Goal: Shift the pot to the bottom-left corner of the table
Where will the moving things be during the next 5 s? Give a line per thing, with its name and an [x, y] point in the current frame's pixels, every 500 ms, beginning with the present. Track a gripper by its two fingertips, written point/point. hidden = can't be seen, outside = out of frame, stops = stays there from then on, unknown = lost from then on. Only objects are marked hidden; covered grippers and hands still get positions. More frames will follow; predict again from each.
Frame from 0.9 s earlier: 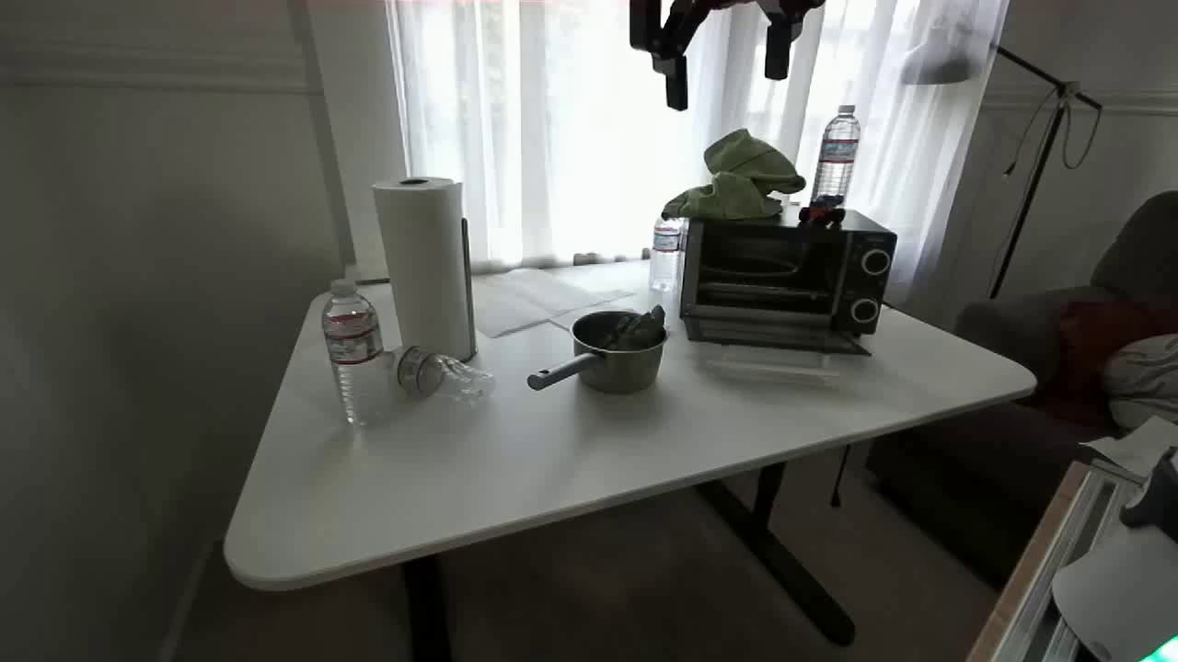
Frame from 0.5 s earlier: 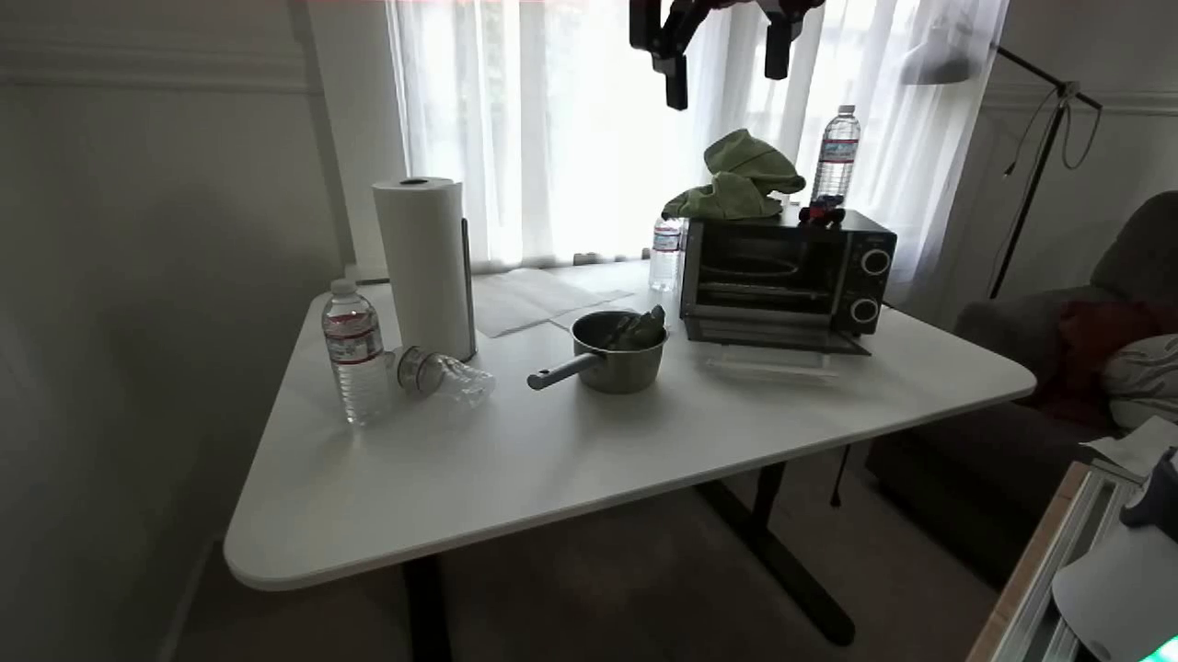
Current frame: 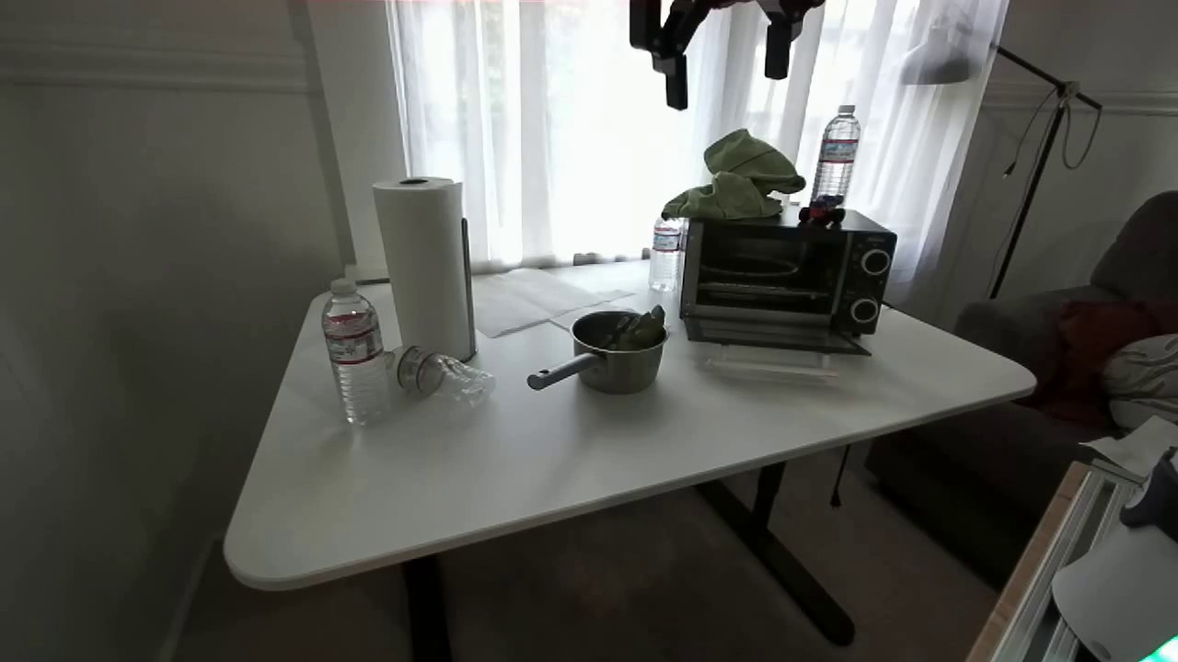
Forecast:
gripper: [771, 75]/[681, 103] [770, 101]/[680, 122] [739, 187]/[658, 191] [729, 249]/[657, 243] [727, 251]/[656, 245] [716, 301]/[652, 290] [709, 338]/[651, 323] [706, 352]/[650, 334] [698, 360]/[645, 339] [693, 367]/[643, 345] [678, 366]/[655, 356]

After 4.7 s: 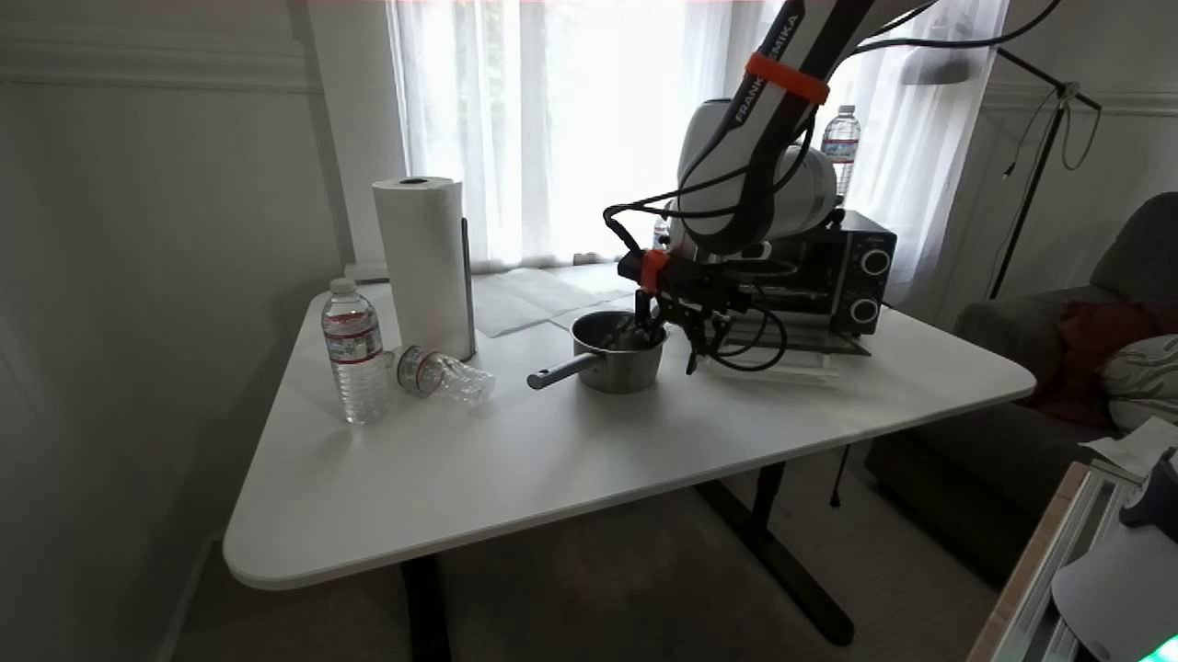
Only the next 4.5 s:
steel saucepan: [615, 353] [609, 345] [603, 337] [597, 328] [564, 342] [528, 370] [482, 399] [431, 429] [392, 450] [387, 447]
dark green item: [639, 329] [633, 321] [627, 313] [621, 304] [591, 313] [558, 337] [515, 367] [467, 399] [431, 423] [425, 423]
gripper: [689, 370]/[651, 353] [668, 362]/[658, 358] [661, 355]/[657, 353] [645, 326]/[641, 323] [625, 320]/[620, 318] [591, 355]/[586, 353] [542, 389]/[537, 386] [488, 435]/[484, 431] [445, 450]/[438, 443] [437, 452]/[395, 423]

